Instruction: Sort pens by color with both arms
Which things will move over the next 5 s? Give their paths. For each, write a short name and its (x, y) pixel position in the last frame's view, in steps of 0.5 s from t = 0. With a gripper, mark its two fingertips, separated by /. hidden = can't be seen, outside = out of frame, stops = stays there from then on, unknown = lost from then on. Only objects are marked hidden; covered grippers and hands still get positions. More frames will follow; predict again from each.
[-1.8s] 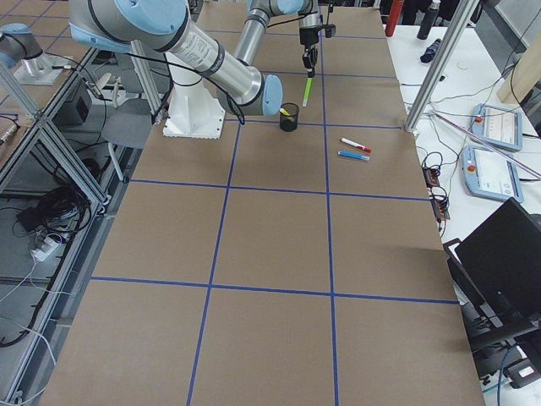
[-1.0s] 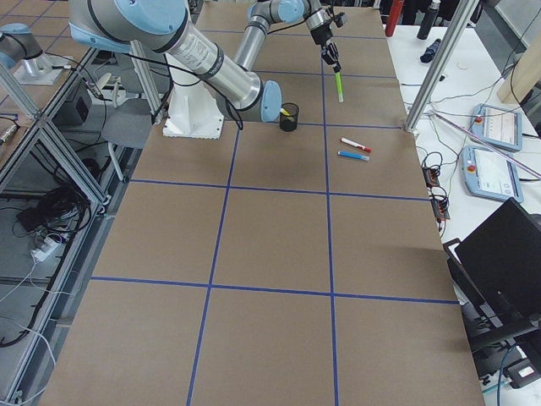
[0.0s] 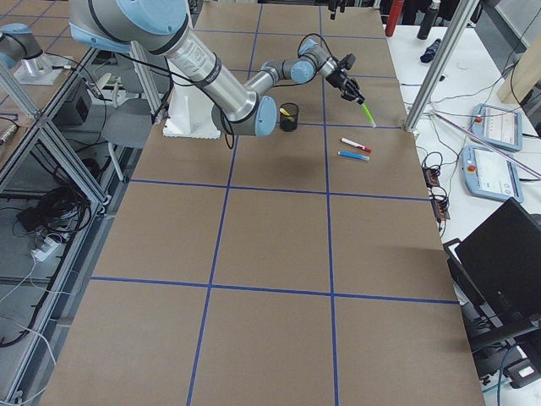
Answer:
green highlighter pen: (368, 114) (359, 125) (354, 132) (354, 130) (355, 129) (355, 129) (355, 129) hidden hidden hidden hidden
robot's left gripper: (341, 13)/(332, 20) (341, 16)/(332, 22) (341, 16)/(332, 22) (341, 16)/(333, 22) (338, 19)/(331, 26) (329, 29)/(325, 36) (313, 48)/(314, 57) (294, 69)/(297, 81) (280, 89)/(285, 101) (280, 101)/(284, 111) (281, 106)/(284, 113)
robot's right gripper: (363, 102)/(362, 104) (356, 112)/(355, 115) (353, 113)/(351, 120) (357, 104)/(352, 118) (367, 101)/(363, 116) (375, 100)/(374, 114) (380, 118)/(383, 136) (375, 146)/(384, 166) (370, 160)/(380, 181) stops

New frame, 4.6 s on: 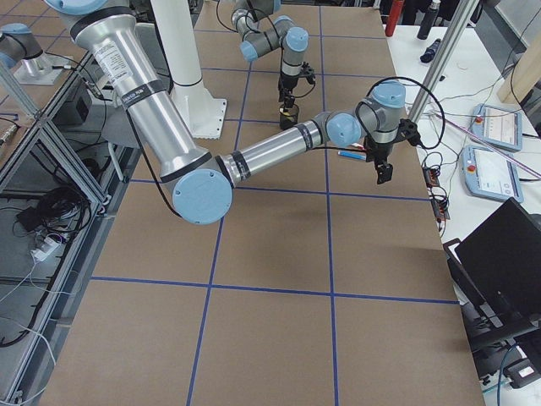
yellow highlighter pen: (288, 117) (288, 117) (288, 117) (288, 117) (290, 115) (298, 98) (307, 80) (325, 75) (349, 82) (365, 93) (371, 105)
robot's left gripper: (280, 102)/(284, 112) (281, 107)/(284, 114) (280, 108)/(282, 115) (280, 109)/(282, 114) (281, 110)/(282, 112) (281, 98)/(282, 100) (288, 73)/(288, 75) (316, 59)/(316, 61) (338, 73)/(338, 74) (356, 89)/(356, 91) (359, 101)/(359, 103)
robot's right gripper: (369, 163)/(380, 183) (369, 163)/(380, 183) (369, 162)/(380, 182) (369, 161)/(379, 181) (369, 160)/(380, 180) (368, 161)/(379, 180) (366, 165)/(376, 185) (361, 184)/(369, 205) (355, 212)/(363, 236) (341, 239)/(347, 266) (332, 258)/(337, 287)

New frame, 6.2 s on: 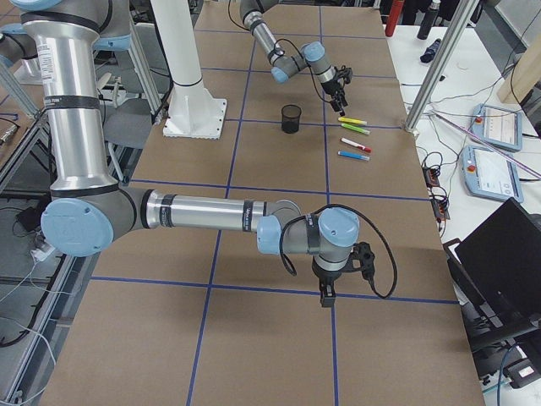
robot's left gripper: (345, 107)/(343, 115) (347, 81)/(344, 93) (350, 37)/(344, 49) (343, 3)/(337, 12) outside outside outside stops
robot's right gripper: (320, 270)/(324, 300) (313, 278)/(315, 309) (311, 279)/(313, 310) (312, 277)/(313, 308) (313, 275)/(315, 306) (317, 267)/(319, 298) (315, 252)/(316, 282) (310, 256)/(309, 286) (308, 256)/(307, 286) (298, 264)/(295, 294) (294, 262)/(292, 293)

